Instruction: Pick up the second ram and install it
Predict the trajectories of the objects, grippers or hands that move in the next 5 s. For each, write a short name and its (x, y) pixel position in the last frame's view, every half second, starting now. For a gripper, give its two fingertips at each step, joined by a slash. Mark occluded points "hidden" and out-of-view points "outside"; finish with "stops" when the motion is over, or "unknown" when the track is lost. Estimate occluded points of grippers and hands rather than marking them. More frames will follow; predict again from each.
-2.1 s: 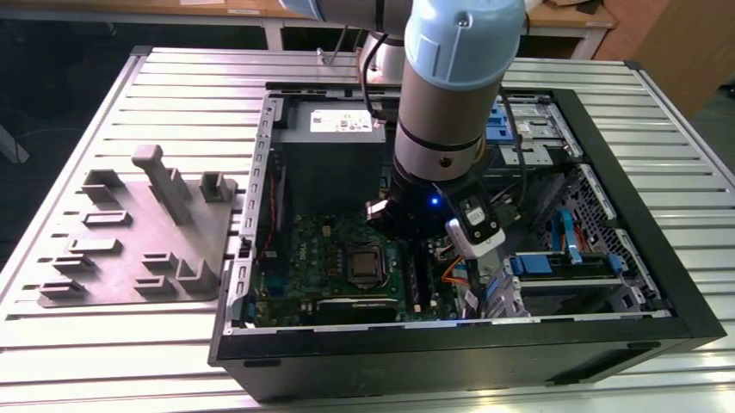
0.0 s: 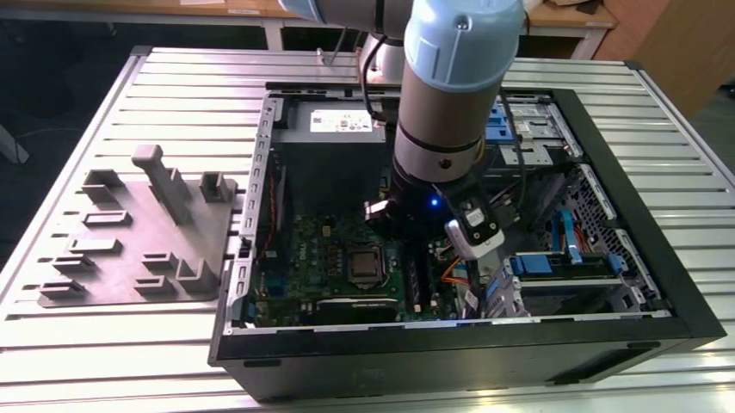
gripper: (420, 256)/(410, 257) (422, 252)/(411, 253) (422, 250)/(411, 250) (422, 250)/(411, 250) (417, 250)/(417, 250) (417, 250)/(417, 250) (417, 249)/(417, 249) (417, 248)/(416, 248) (416, 245)/(416, 245) (415, 240)/(415, 240) (415, 235)/(414, 235)

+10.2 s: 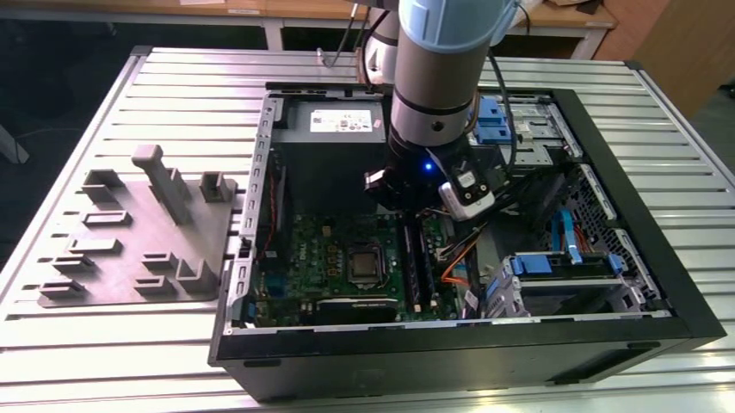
gripper: (411, 228)/(411, 228) (411, 228)/(411, 228) (411, 228)/(411, 228) (412, 225)/(412, 225) (412, 222)/(412, 222) (413, 222)/(412, 222) (414, 230)/(414, 230) (415, 241)/(415, 241) (417, 251)/(417, 251) (419, 261)/(418, 261) (420, 269)/(420, 269)

